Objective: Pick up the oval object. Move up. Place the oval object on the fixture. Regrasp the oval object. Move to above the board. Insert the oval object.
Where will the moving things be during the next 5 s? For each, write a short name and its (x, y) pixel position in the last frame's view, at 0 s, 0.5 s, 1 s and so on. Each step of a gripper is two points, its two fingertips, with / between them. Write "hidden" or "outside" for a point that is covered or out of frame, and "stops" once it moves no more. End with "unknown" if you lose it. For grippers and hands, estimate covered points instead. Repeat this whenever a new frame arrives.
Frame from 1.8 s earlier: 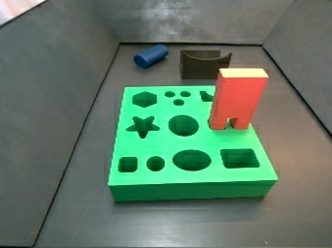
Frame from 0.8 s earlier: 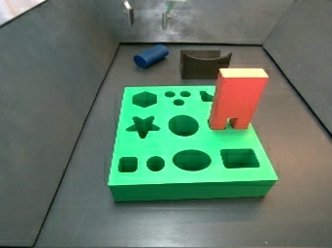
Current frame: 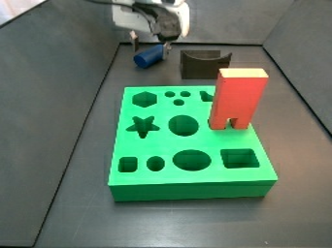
blue oval peg: (151, 56) (151, 56) (151, 56) (151, 56) (151, 53) (151, 40) (150, 22) hidden hidden hidden hidden
gripper: (164, 58)/(139, 52) (164, 68)/(139, 62) (157, 67)/(146, 64) (154, 67)/(143, 64) (155, 62)/(143, 59) (154, 49)/(143, 46) (155, 31)/(142, 29) (154, 10)/(141, 8) outside outside outside

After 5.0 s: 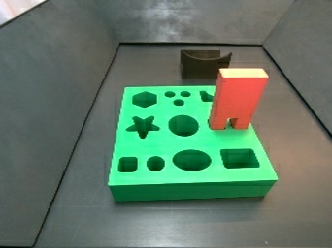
blue oval peg: hidden (200, 1) (209, 2) (206, 5) (205, 25) (205, 43) (205, 53) stops
gripper: outside (210, 3)/(193, 5) (220, 6)/(204, 8) (220, 6)/(204, 7) (217, 21)/(201, 22) (215, 49)/(201, 48) (215, 56)/(201, 56) (224, 55)/(193, 54) (231, 30)/(197, 30) (237, 9)/(200, 8) (239, 2)/outside

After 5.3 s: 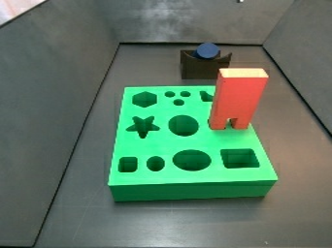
blue oval peg: (205, 54) (205, 54) (205, 54) (205, 54) (205, 54) (205, 54) (205, 54) (205, 53) (207, 43) (210, 19) (212, 5)
gripper: (239, 3)/outside (236, 2)/outside outside outside outside (225, 14)/(191, 11) (219, 39)/(189, 39) (218, 55)/(189, 56) (213, 46)/(199, 46) (218, 20)/(203, 21) outside

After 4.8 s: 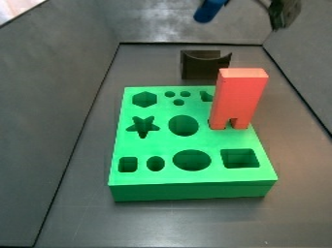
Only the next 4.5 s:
blue oval peg: (212, 5) hidden hidden hidden hidden hidden (188, 8) (193, 26) (204, 66) (207, 115)
gripper: (221, 3)/(205, 4) outside outside outside outside outside outside (218, 11)/(182, 9) (220, 61)/(188, 61) (223, 121)/(193, 120)

